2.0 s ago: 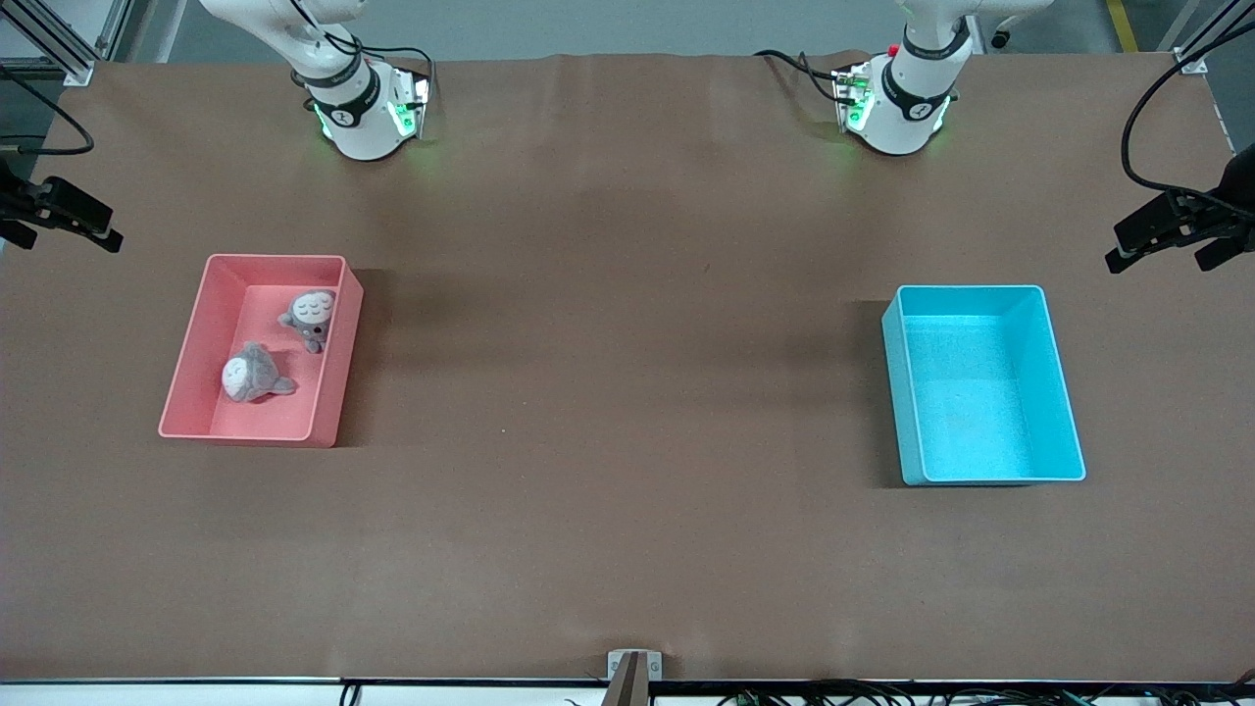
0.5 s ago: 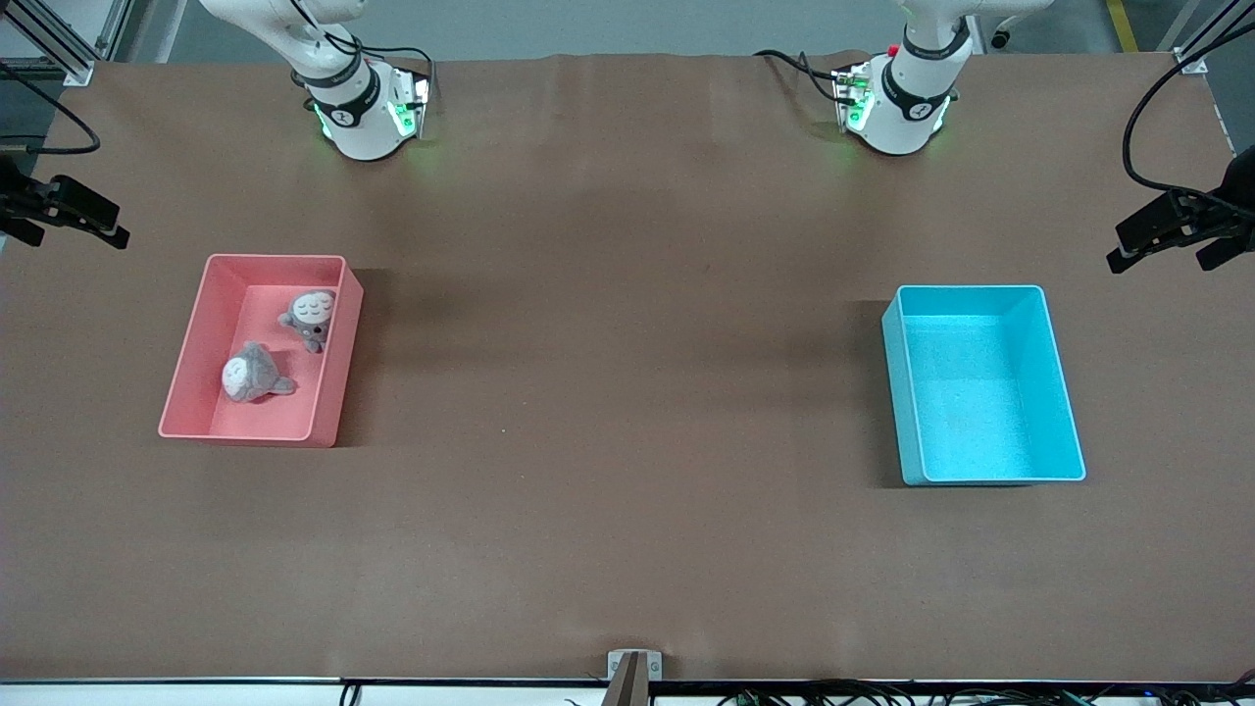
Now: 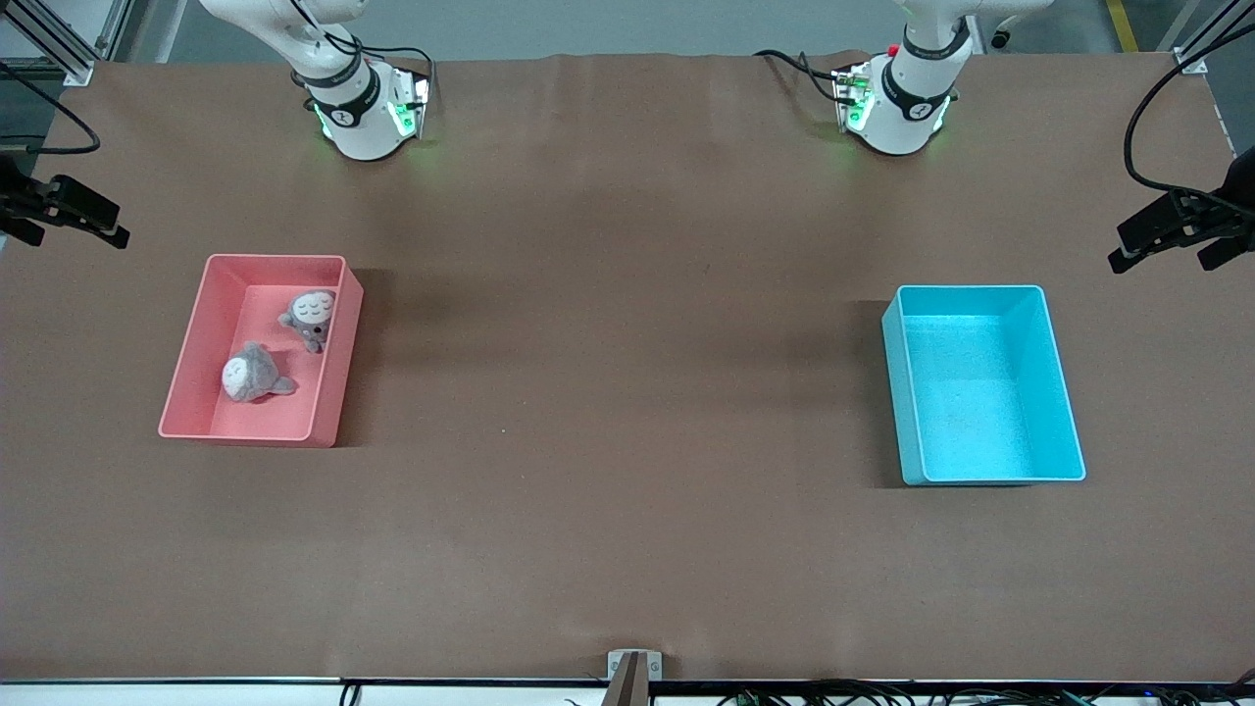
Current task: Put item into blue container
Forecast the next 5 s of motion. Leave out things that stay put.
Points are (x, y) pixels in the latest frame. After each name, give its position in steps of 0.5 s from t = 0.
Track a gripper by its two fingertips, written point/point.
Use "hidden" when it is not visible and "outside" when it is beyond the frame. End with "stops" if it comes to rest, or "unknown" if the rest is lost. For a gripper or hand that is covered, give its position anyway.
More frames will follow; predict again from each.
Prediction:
robot's right gripper: (44, 239)/(123, 241) (44, 239)/(123, 241) (46, 235)/(124, 238) (47, 236)/(126, 238) (47, 236)/(126, 236) (48, 236)/(127, 235) (47, 236)/(127, 235) (48, 236)/(127, 235) (49, 237)/(128, 235) (47, 236)/(126, 235) (76, 282)/(148, 283)

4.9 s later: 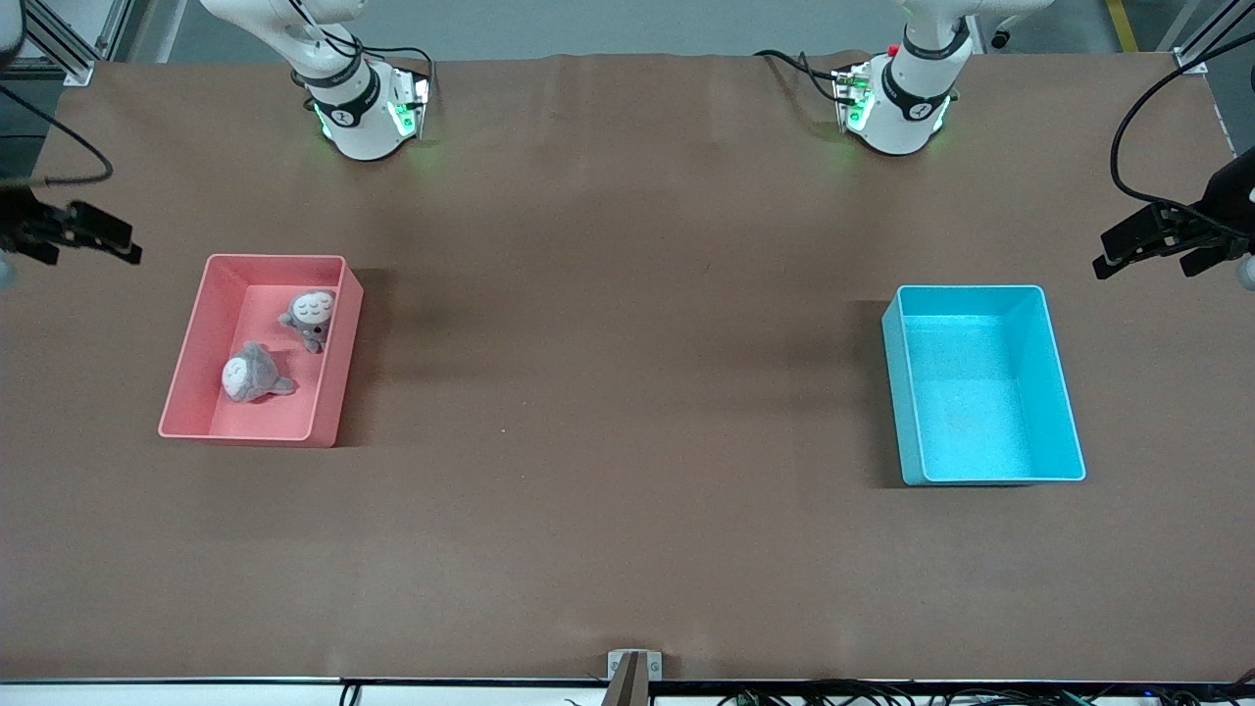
robot's right gripper: (57, 254)/(134, 254) (108, 321)/(171, 325) (181, 330)/(232, 337) (210, 334)/(257, 343) (224, 352)/(270, 361) (232, 355)/(278, 365) (240, 353)/(284, 362) (242, 352)/(286, 362) (252, 353)/(286, 361) (263, 356)/(281, 360) (273, 358)/(275, 359)

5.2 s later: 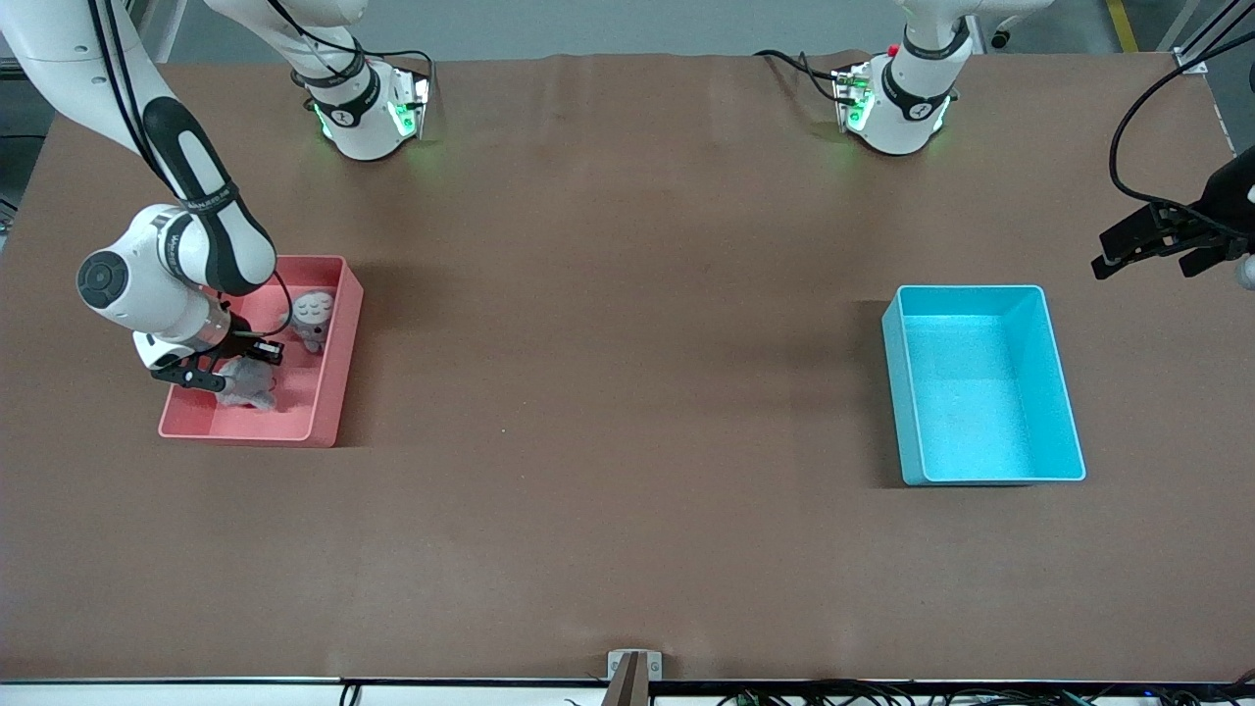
gray plush animal: (245, 382) (233, 386) (220, 389) (209, 392) (355, 399) (497, 406) (577, 415) (620, 420) stops
robot's left gripper: (1100, 272)/(1181, 269) (1099, 272)/(1180, 269) (1098, 272)/(1179, 270) (1097, 273)/(1178, 270) (1096, 273)/(1177, 270) (1095, 274)/(1176, 271) (1092, 277)/(1172, 274) (1094, 277)/(1174, 274) (1083, 280)/(1162, 278) (973, 300)/(1049, 299) (802, 340)/(869, 334)
robot's right gripper: (273, 358)/(275, 359) (272, 357)/(273, 357) (265, 358)/(266, 358) (245, 354)/(246, 354) (409, 349)/(410, 350) (530, 377)/(531, 378) (605, 389)/(606, 390) (630, 373)/(647, 391) (628, 369)/(660, 405) (526, 374)/(573, 406) (333, 353)/(391, 371)

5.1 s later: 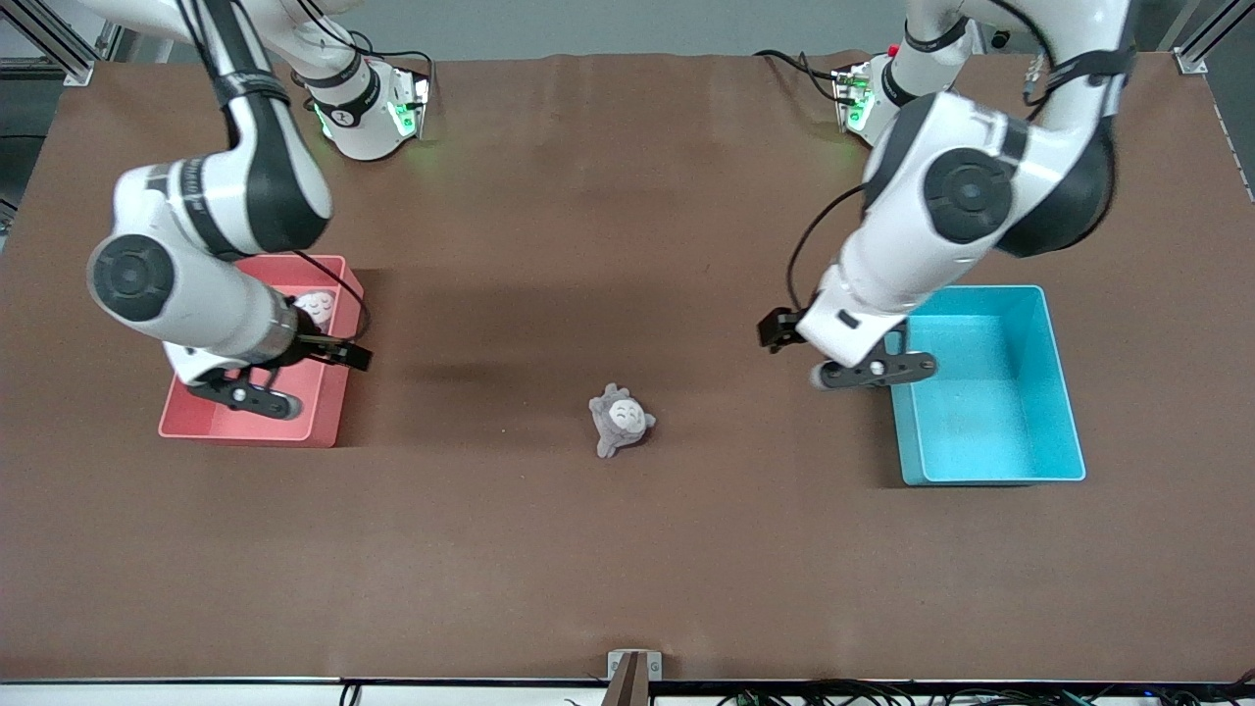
gray plush animal: (620, 420) (620, 420) (620, 420) (620, 420) (619, 420) (618, 423) (615, 427) (626, 428) (682, 408) (820, 369) (927, 360)
gray plush animal: (310, 318) (310, 318) (310, 318) (310, 318) (310, 318) (310, 318) (310, 317) (309, 315) (306, 315) (279, 315) (311, 323)
robot's left gripper: (775, 346)/(840, 340) (652, 377)/(709, 362) (603, 400)/(655, 386) (595, 411)/(644, 398) (592, 422)/(641, 409) (592, 420)/(639, 407) (600, 419)/(624, 413) (602, 425)/(615, 422) (671, 400)/(685, 394) (830, 346)/(846, 343) (955, 340)/(971, 340)
robot's right gripper: (306, 347)/(364, 363) (212, 317)/(266, 331) (234, 296)/(279, 314) (257, 300)/(300, 318) (278, 305)/(319, 323) (284, 306)/(325, 324) (289, 305)/(329, 324) (293, 306)/(330, 323) (305, 312)/(322, 321) (288, 314)/(298, 319) (264, 317)/(277, 323)

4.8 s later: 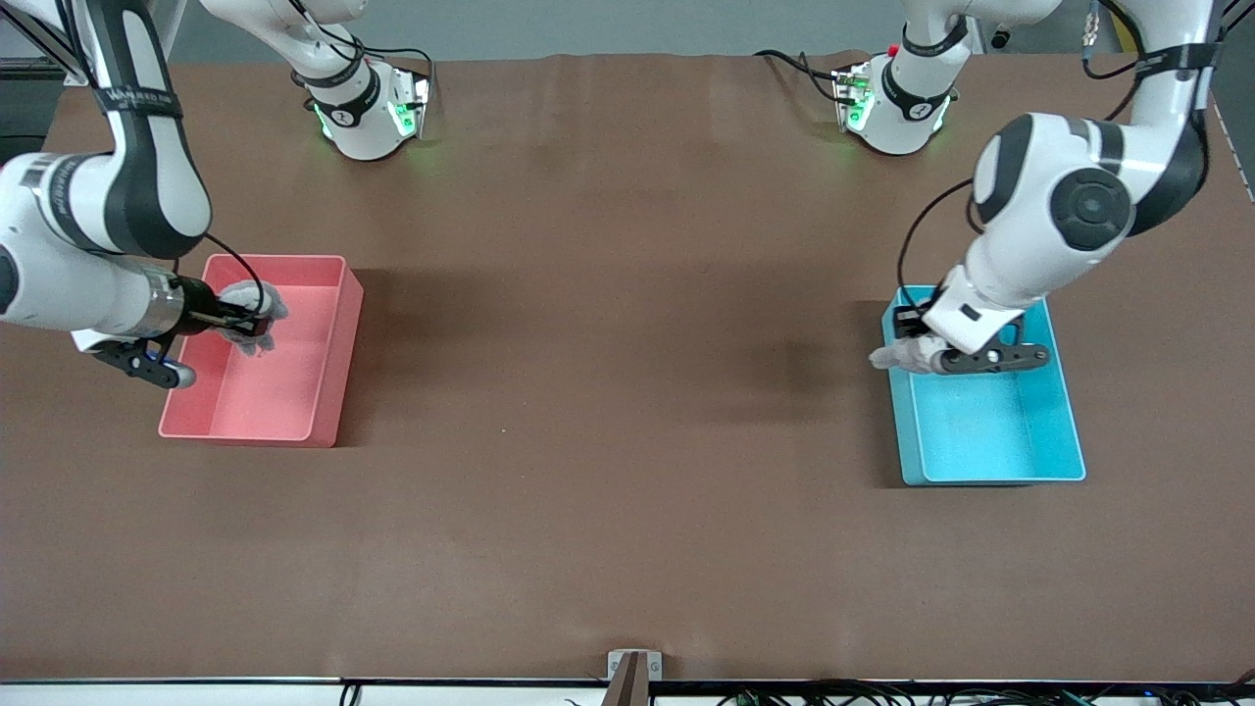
gray plush animal: (910, 355) (951, 367) (983, 378) (978, 384) (965, 378) (949, 363) stops
gray plush animal: (249, 314) (396, 336) (524, 358) (577, 381) (615, 396) stops
robot's left gripper: (909, 338)/(925, 337) (991, 348)/(1007, 349) (989, 363)/(1003, 364) (982, 363)/(1006, 365) (975, 364)/(1033, 370) (953, 347)/(1015, 355) (867, 344)/(930, 344) (756, 361)/(812, 341) (647, 390)/(692, 359) (610, 405)/(650, 376) (607, 410)/(646, 382)
robot's right gripper: (253, 315)/(265, 320) (370, 322)/(381, 329) (532, 355)/(541, 365) (593, 385)/(600, 395) (618, 394)/(624, 404) (611, 393)/(634, 425) (556, 392)/(596, 429) (375, 392)/(435, 413) (173, 393)/(244, 400) (59, 377)/(133, 381) (72, 380)/(146, 382)

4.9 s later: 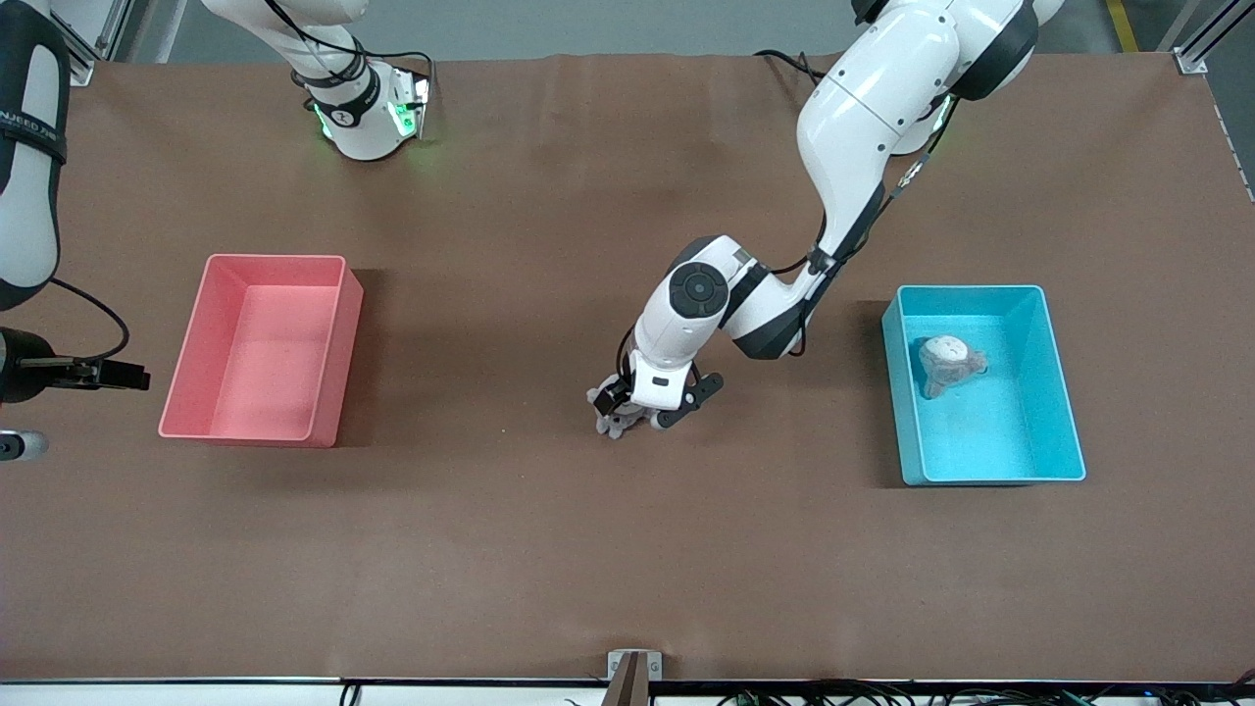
gray plush animal: (622, 400) (619, 402) (616, 404) (622, 412) (739, 391) (916, 382) (1016, 391) (1006, 417) (1002, 423) stops
robot's left gripper: (607, 408)/(647, 380) (605, 414)/(643, 387) (608, 407)/(626, 394) (615, 411)/(624, 404) (727, 392)/(739, 385) (949, 375)/(963, 373) (1020, 389)/(1034, 389) (1006, 418)/(1021, 419) (994, 424)/(1024, 425) (1002, 409)/(1064, 412) (1039, 363)/(1107, 360)
robot's right gripper: (68, 379)/(142, 381) (93, 362)/(167, 363) (97, 361)/(170, 362) (75, 303)/(150, 304) (45, 266)/(126, 265) (40, 256)/(124, 253) (60, 259)/(141, 255) stops

